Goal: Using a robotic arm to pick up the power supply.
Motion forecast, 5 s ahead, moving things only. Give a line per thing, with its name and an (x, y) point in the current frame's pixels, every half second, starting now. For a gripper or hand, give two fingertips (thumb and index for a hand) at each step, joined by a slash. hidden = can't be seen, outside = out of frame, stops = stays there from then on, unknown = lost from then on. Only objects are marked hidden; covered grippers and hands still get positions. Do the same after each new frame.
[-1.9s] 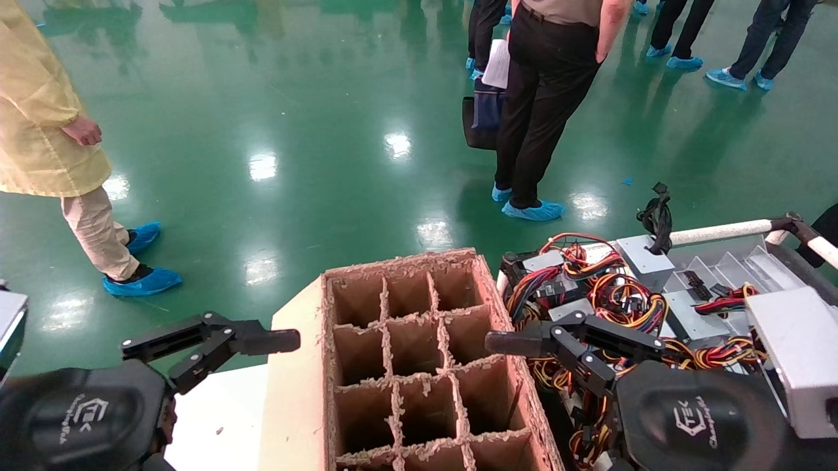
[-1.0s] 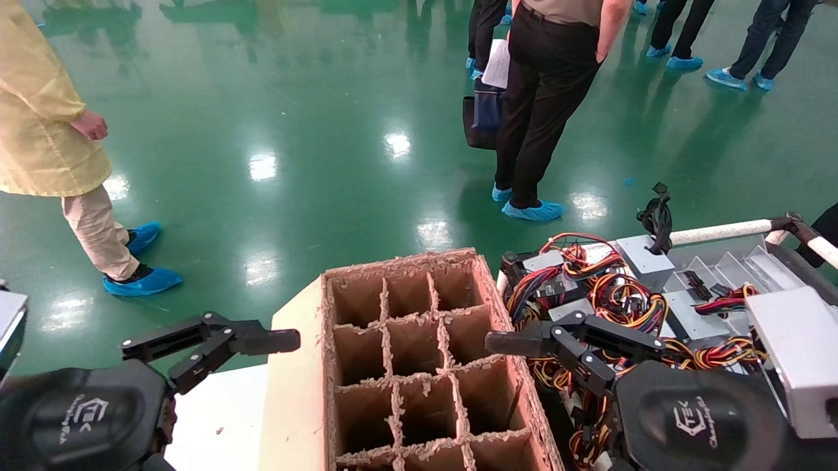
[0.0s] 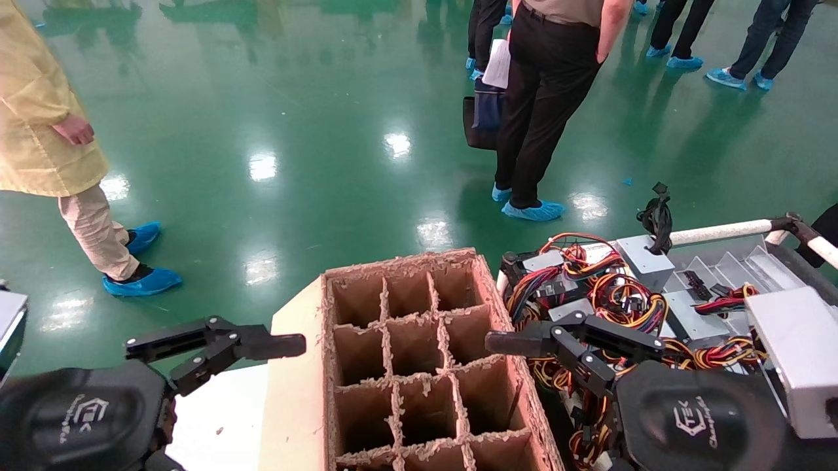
grey power supply with coloured cables: hidden hidden hidden hidden hidden hidden hidden (378, 420) (484, 341) (682, 285) (778, 304)
robot's left gripper: outside/(302, 342) (313, 454)/(313, 357) (322, 421)/(322, 381) (324, 405)/(324, 396) (324, 405)/(324, 395) (322, 422)/(322, 380) (311, 457)/(312, 355) outside/(301, 341) stops
robot's right gripper: outside/(495, 374) outside/(464, 425) outside/(404, 465) outside outside outside outside (388, 388)/(390, 384) (503, 241)/(504, 237) (711, 184)/(712, 180) outside

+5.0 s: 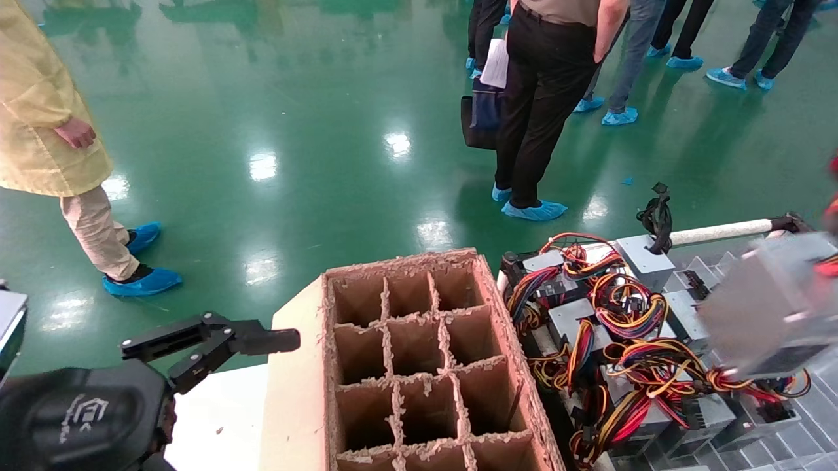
grey power supply with coloured cables: (778, 304) (785, 356) (793, 409) (800, 452) (807, 454) (814, 457) (816, 446) (810, 432) (809, 433) (810, 438) (811, 442)
hand on the left: (92, 131)/(94, 144) (92, 129)/(95, 142) (93, 128)/(95, 140) (88, 128)/(90, 140) (60, 135)/(62, 147) (33, 141)/(34, 153) outside (8, 140)/(9, 149) (16, 115)/(18, 125) stops

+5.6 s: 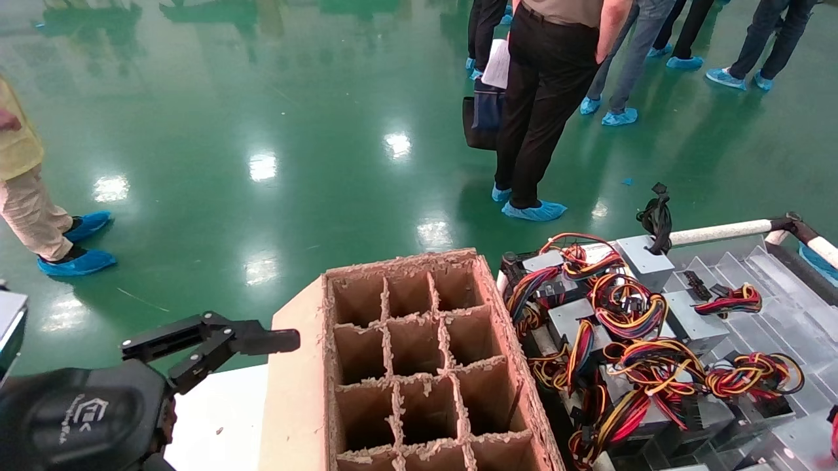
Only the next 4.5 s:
grey power supply with coloured cables: (812, 447) hidden hidden hidden hidden hidden hidden (822, 442) (783, 454) (780, 454)

